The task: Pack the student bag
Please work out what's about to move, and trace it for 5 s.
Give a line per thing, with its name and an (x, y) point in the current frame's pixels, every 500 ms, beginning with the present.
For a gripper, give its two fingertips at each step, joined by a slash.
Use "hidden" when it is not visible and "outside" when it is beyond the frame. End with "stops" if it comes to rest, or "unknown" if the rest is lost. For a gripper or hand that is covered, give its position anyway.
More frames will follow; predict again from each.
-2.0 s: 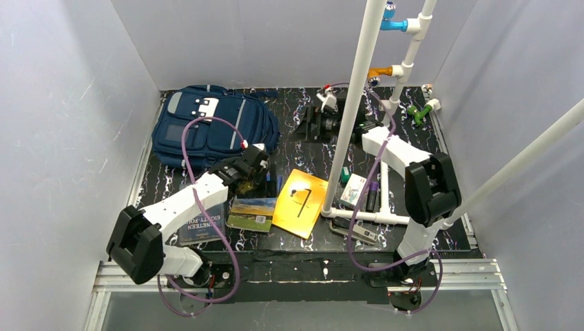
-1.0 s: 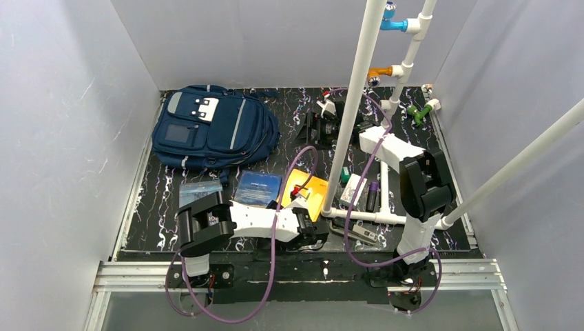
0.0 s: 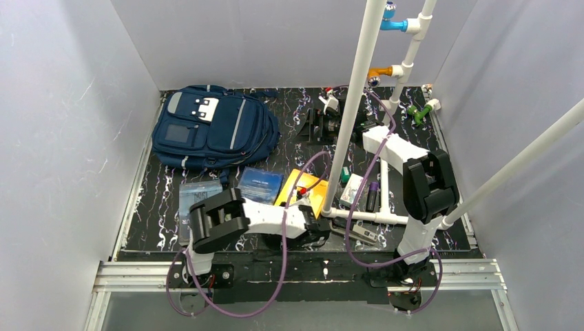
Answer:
Animal Farm book with landscape cover: (256, 198) (270, 174) (279, 169) (283, 166) (279, 156) (276, 147) (297, 134) (320, 124) (322, 121) (319, 120) (317, 120)
left gripper: (268, 232)/(261, 236) (266, 190)/(259, 189) (265, 175)/(259, 178) (263, 166)/(258, 172) (255, 153)/(252, 159) (248, 140)/(246, 146) (252, 132)/(245, 136) (265, 133)/(255, 134) (273, 135)/(266, 136) stops
right gripper: (306, 113)/(297, 138) (308, 110)/(298, 131) (304, 117)/(301, 134) (299, 125)/(302, 139) (298, 127)/(299, 138) (298, 130)/(296, 137) (315, 125)/(314, 131) (334, 117)/(335, 124) (336, 114)/(336, 121) (332, 114)/(333, 120) (329, 114)/(331, 121)

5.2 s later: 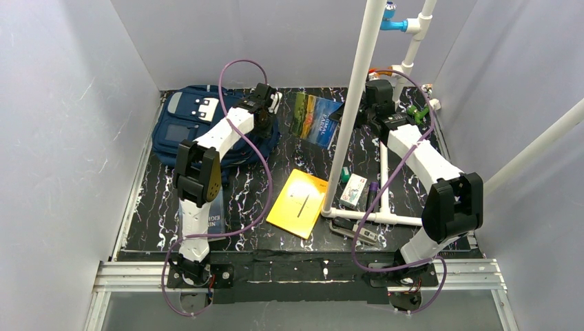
Animal Farm book with landscape cover: (316, 121) (308, 130) (293, 138) (286, 129) (273, 140) hidden hidden hidden hidden hidden hidden
navy blue backpack: (215, 127) (215, 127) (220, 128) (245, 137) (254, 140) (248, 138) (240, 135) (234, 133) stops
dark blue Nineteen Eighty-Four book: (202, 212) (202, 212) (202, 212) (202, 212) (202, 212) (202, 212) (202, 212) (202, 212) (202, 212) (202, 212) (215, 207)
left gripper: (272, 133)/(266, 134) (269, 131)/(263, 132) (259, 116)/(254, 117) (266, 112)/(261, 114) (276, 116)/(270, 118) (272, 121)/(264, 122) (266, 125)/(255, 125) (256, 135)/(242, 132) (222, 160)/(210, 163) (188, 185)/(178, 193) (203, 194)/(195, 207)
right gripper: (328, 115)/(330, 122) (323, 123)/(325, 128) (310, 131)/(312, 136) (300, 124)/(302, 128) (289, 129)/(292, 135) (296, 126)/(295, 138) (306, 120)/(301, 140) (315, 118)/(307, 144) (304, 124)/(295, 152) (293, 131)/(284, 160) (292, 132)/(282, 162)

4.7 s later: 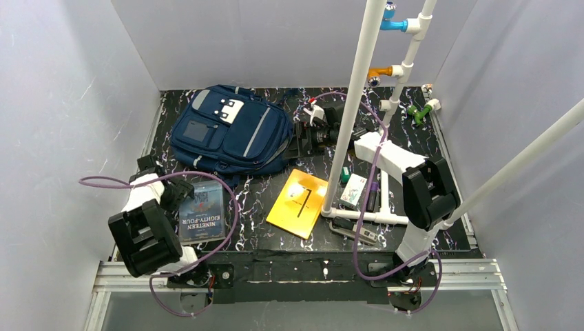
dark blue Nineteen Eighty-Four book: (202, 212) (226, 203) (240, 199) (241, 200) (240, 200) stops
left gripper: (194, 188)/(182, 203) (209, 198)/(205, 211) (227, 201)/(219, 214) (257, 209)/(245, 217) (271, 215)/(258, 218) (266, 219)/(251, 215) (266, 214)/(252, 211) (269, 206)/(255, 207) (271, 198)/(257, 202) (249, 208)/(237, 224) (239, 211)/(228, 237)
right gripper: (294, 127)/(284, 157) (290, 135)/(280, 166) (287, 142)/(279, 173) (292, 141)/(284, 172) (297, 139)/(289, 170) (301, 137)/(294, 168) (302, 137)/(295, 169) (301, 139)/(294, 170) (300, 140)/(293, 172) (293, 147)/(285, 178) (288, 152)/(278, 181)

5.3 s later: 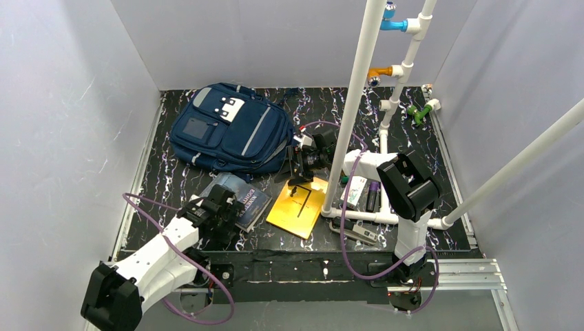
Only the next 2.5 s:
dark blue Nineteen Eighty-Four book: (236, 201) (235, 197) (240, 192) (250, 186) (255, 183) (258, 182)
left gripper: (245, 209)/(233, 237) (242, 214)/(234, 232) (245, 201)/(241, 216) (250, 187)/(246, 200) (257, 185)/(253, 195) (265, 187)/(260, 195)
right gripper: (287, 152)/(275, 181) (287, 152)/(275, 181) (288, 151)/(276, 179) (283, 155)/(278, 177) (274, 165)/(283, 180) (272, 166)/(283, 179)

